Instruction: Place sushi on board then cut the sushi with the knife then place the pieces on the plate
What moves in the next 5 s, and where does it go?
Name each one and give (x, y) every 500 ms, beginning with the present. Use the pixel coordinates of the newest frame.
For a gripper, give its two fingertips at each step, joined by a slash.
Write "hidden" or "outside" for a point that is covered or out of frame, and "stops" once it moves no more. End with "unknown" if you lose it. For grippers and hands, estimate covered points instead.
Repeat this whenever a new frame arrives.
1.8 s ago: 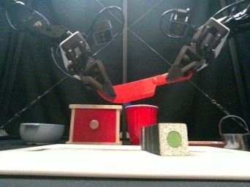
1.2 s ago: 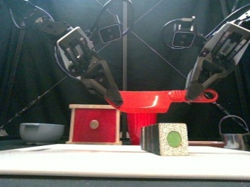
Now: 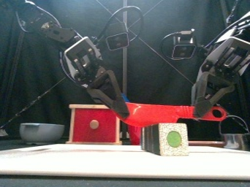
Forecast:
red plastic knife: (166, 114) (169, 126) (165, 122) (161, 118) (162, 106) (166, 110) (166, 111) (164, 108) (162, 106) (161, 105) (164, 111)
left gripper: (127, 118)/(123, 115) (127, 131)/(123, 127) (126, 127)/(122, 124) (125, 124)/(121, 121) (126, 114)/(121, 111) (129, 120)/(124, 117) (128, 119)/(123, 116) (126, 118)/(122, 115) (125, 117)/(121, 114) (124, 117)/(120, 114) (126, 124)/(122, 120)
right gripper: (197, 118)/(194, 114) (198, 130)/(195, 126) (193, 124)/(190, 121) (188, 119)/(186, 116) (193, 103)/(191, 101) (201, 107)/(197, 104) (202, 109)/(198, 106) (200, 106)/(197, 103) (198, 103)/(195, 100) (197, 101)/(194, 98) (199, 106)/(196, 103)

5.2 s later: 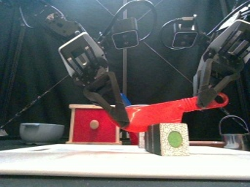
red plastic knife: (165, 113) (169, 133) (167, 134) (165, 112) (165, 99) (167, 104) (166, 106) (167, 106) (166, 105) (167, 108) (171, 121)
left gripper: (127, 126)/(122, 123) (125, 142)/(121, 138) (125, 143)/(121, 139) (127, 124)/(123, 120) (129, 112)/(124, 109) (128, 118)/(123, 115) (127, 119)/(122, 116) (126, 119)/(121, 116) (126, 119)/(121, 116) (125, 122)/(121, 118) (125, 135)/(120, 131)
right gripper: (200, 108)/(196, 105) (205, 134)/(201, 129) (202, 135)/(198, 130) (200, 109)/(197, 106) (204, 93)/(200, 91) (208, 99)/(203, 97) (208, 101)/(204, 99) (209, 100)/(204, 98) (209, 100)/(204, 97) (209, 102)/(204, 99) (213, 117)/(208, 113)

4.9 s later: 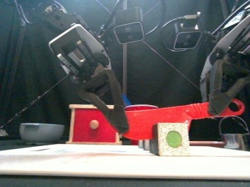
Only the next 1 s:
red plastic knife: (171, 120) (172, 130) (174, 126)
toy sushi piece with green centre: (171, 139) (175, 140) (178, 140)
left gripper: (125, 134)/(121, 129) (121, 142)/(117, 138) (121, 138)/(116, 134)
right gripper: (212, 115)/(207, 112) (219, 127)/(213, 123) (225, 125)/(218, 121)

